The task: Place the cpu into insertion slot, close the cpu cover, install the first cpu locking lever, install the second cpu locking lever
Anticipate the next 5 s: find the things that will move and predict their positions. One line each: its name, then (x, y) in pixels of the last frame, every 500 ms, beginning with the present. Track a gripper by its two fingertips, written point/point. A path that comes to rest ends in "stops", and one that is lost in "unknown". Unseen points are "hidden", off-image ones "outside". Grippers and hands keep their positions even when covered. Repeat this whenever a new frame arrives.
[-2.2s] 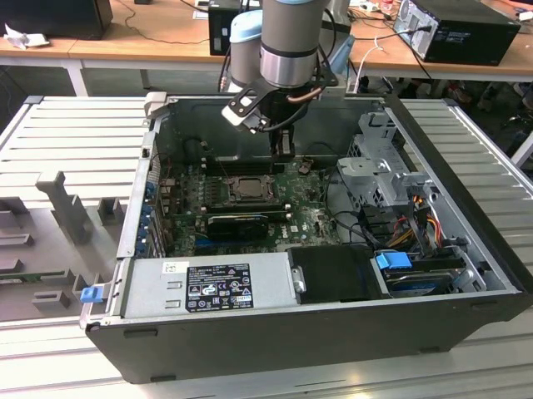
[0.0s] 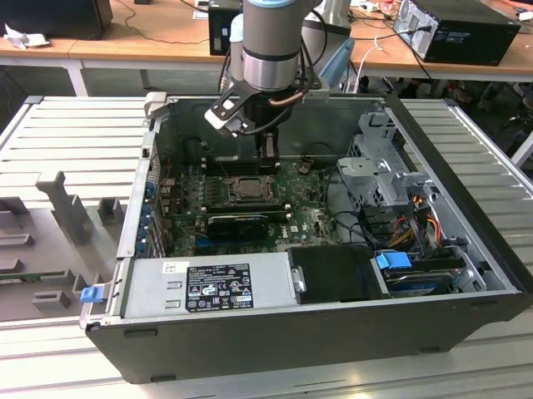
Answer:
gripper: (264, 177)/(264, 176) (262, 177)/(262, 176) (257, 177)/(257, 177) (252, 177)/(252, 177) (250, 176)/(250, 176) (250, 176)/(250, 176) (250, 175)/(250, 175) (250, 169)/(250, 169) (251, 162)/(250, 162) (251, 155)/(251, 155) (251, 154)/(251, 154)

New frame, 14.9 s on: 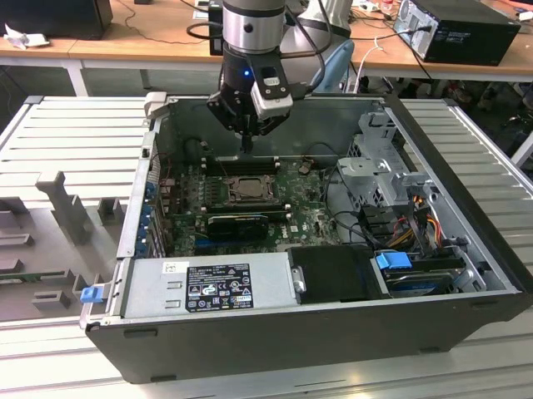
gripper: (247, 154)/(247, 153) (247, 154)/(246, 154) (246, 154)/(246, 154) (239, 154)/(239, 154) (230, 155)/(230, 155) (221, 156)/(220, 156) (207, 162)/(207, 162) (206, 163)/(206, 163) (206, 161)/(206, 161) (207, 158)/(207, 158) (216, 157)/(216, 157)

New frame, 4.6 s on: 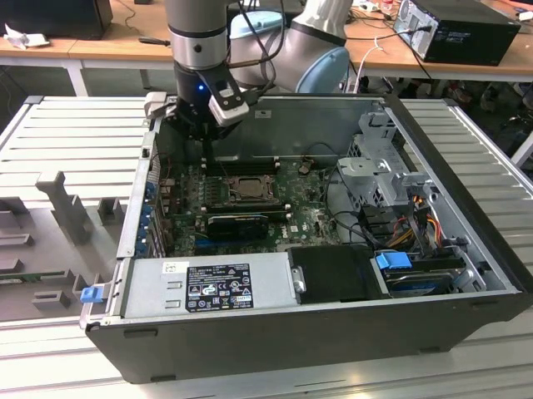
metal cpu locking lever: (220, 163) (228, 165) (237, 167) (246, 170) (246, 170) (246, 170) (247, 170) (247, 172) stops
gripper: (208, 158)/(208, 158) (219, 158)/(218, 158) (236, 159)/(236, 159) (242, 158)/(242, 158) (245, 163)/(245, 163) (250, 166)/(250, 166) (252, 167)/(252, 167) (254, 168)/(253, 168) (256, 169)/(255, 169) stops

